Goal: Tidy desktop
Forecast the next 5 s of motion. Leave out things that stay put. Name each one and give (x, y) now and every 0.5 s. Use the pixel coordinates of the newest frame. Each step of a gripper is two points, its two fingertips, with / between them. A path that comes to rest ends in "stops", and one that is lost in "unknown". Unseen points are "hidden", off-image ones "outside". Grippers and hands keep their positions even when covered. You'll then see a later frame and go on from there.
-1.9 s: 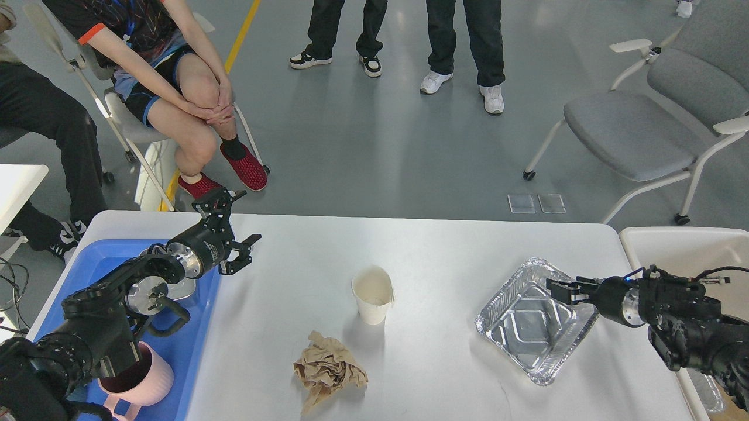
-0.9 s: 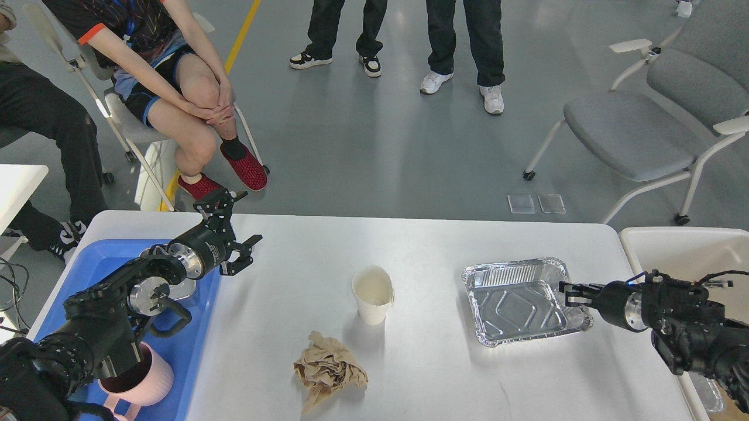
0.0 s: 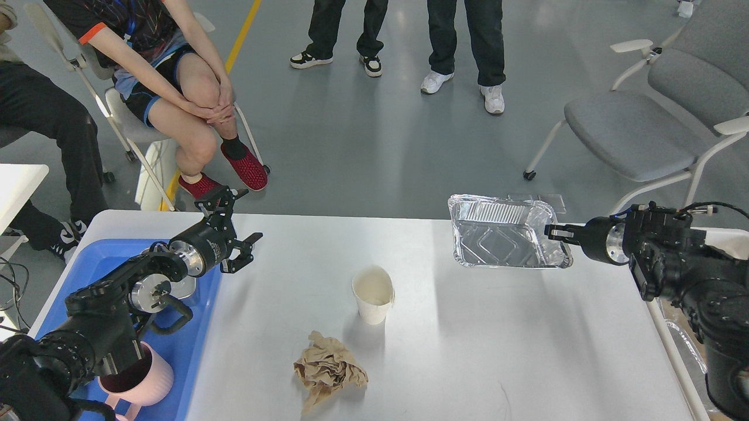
aluminium foil tray: (509, 233) (456, 201) (448, 200) (458, 207) (464, 204) stops
robot's left gripper: (247, 192)/(259, 232) (247, 192)/(259, 231) (248, 192)/(260, 232) (248, 193)/(260, 232) (247, 193)/(259, 233) (248, 193)/(260, 233) (241, 193)/(252, 232) (248, 203)/(249, 242) (230, 190)/(227, 227) (145, 221)/(124, 253) (23, 211)/outside
robot's right gripper: (545, 230)/(545, 230) (495, 191)/(495, 191) (468, 190)/(468, 190) (494, 202)/(494, 202) (506, 206)/(506, 206) stops

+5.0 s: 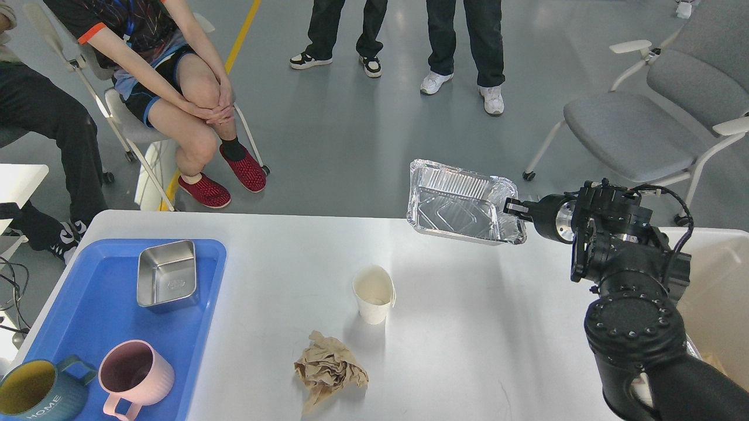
aluminium foil tray: (465, 203) (463, 203) (462, 203) (462, 203) (462, 205) (462, 205) (463, 208) (463, 208) (463, 207) (463, 208) (451, 212)
robot's left gripper: (12, 203)/outside (114, 171)/(88, 200) (273, 217)/(240, 231) (348, 258)/(314, 269) (367, 276)/(333, 288) (379, 276)/(345, 289) (381, 279)/(347, 290) (380, 286)/(345, 294) (378, 288)/(361, 291) (366, 294)/(366, 294) (364, 288)/(364, 289)
robot's right gripper: (505, 207)/(505, 207) (504, 205)/(504, 205) (503, 206)/(503, 206) (503, 205)/(503, 205) (503, 208)/(503, 208) (503, 207)/(503, 207) (504, 212)/(504, 212) (504, 210)/(504, 210) (504, 210)/(504, 210) (504, 209)/(504, 209) (489, 216)/(489, 216)

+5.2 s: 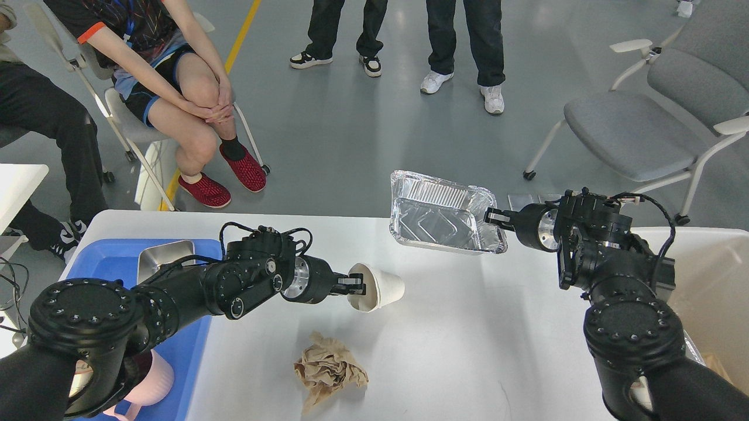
white paper cup: (376, 288) (325, 254) (262, 214) (211, 178) (247, 167) (286, 157) (367, 148) (420, 162) (432, 189) (430, 203) (438, 220)
robot's left gripper: (363, 284)/(362, 284) (300, 279)/(299, 279) (246, 237)/(244, 237) (200, 178)/(198, 178) (211, 172)/(209, 172) (284, 154)/(282, 154) (366, 141)/(364, 141) (412, 159)/(410, 159) (420, 191)/(418, 191) (418, 200)/(408, 200) (425, 194)/(387, 194)

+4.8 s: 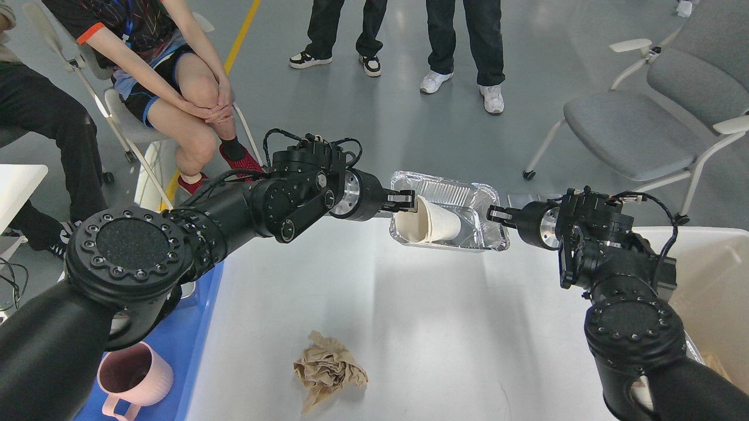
aluminium foil tray: (447, 214) (447, 215) (446, 214) (440, 208) (438, 207) (438, 206) (435, 207) stops
white paper cup: (427, 221) (455, 218) (454, 218) (448, 210) (446, 210) stops
robot's left gripper: (422, 202)/(389, 202) (430, 183)/(391, 184) (434, 176)/(395, 177) (434, 171)/(395, 173) (416, 167)/(374, 170) (319, 110)/(275, 117) (238, 144)/(195, 146) (270, 189)/(229, 188) (335, 311)/(299, 295) (327, 353)/(294, 332) (345, 370)/(313, 350)
robot's right gripper: (487, 213)/(487, 213) (487, 214)/(487, 214) (486, 214)/(486, 214) (480, 205)/(480, 205) (478, 205)/(478, 205) (477, 205)/(477, 205) (475, 206)/(475, 206) stops

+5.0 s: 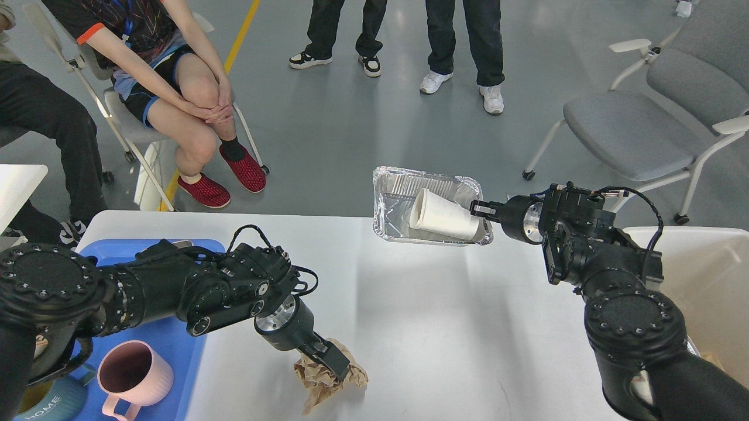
crumpled brown paper: (329, 371) (330, 370) (339, 365) (346, 349) (383, 303) (404, 257) (414, 227) (399, 184) (398, 187) (396, 191) (398, 203)
robot's left gripper: (345, 371)/(313, 351) (336, 365)/(323, 356) (332, 355)/(332, 355) (340, 338)/(339, 338) (376, 282)/(375, 281) (401, 242)/(399, 240) (411, 215)/(409, 213) (393, 175)/(391, 174) (382, 176)/(379, 175) (391, 190)/(374, 180) (415, 184)/(376, 167)

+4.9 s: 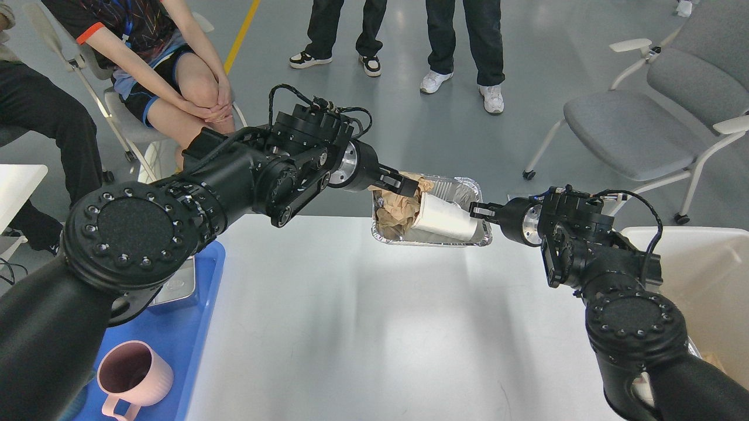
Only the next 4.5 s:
aluminium foil tray: (429, 210) (429, 212) (429, 211) (431, 212) (436, 211) (565, 227) (701, 269) (683, 334) (681, 353) (683, 357)
white paper cup: (444, 219) (445, 220) (445, 218) (447, 221) (451, 222) (577, 240) (711, 283) hidden hidden hidden
crumpled brown paper: (398, 202) (399, 206) (399, 199) (402, 200) (410, 195) (546, 201) (691, 232) (663, 301) (671, 321) (676, 324)
robot's left gripper: (414, 184)/(375, 167) (417, 180)/(377, 164) (368, 115)/(331, 128) (245, 94)/(249, 136) (211, 106)/(239, 142) (202, 118)/(231, 152) stops
robot's right gripper: (470, 207)/(470, 207) (470, 208)/(470, 208) (470, 208)/(470, 208) (471, 211)/(471, 211) (480, 217)/(480, 217) (604, 244)/(604, 244) outside outside outside (704, 244)/(695, 285)

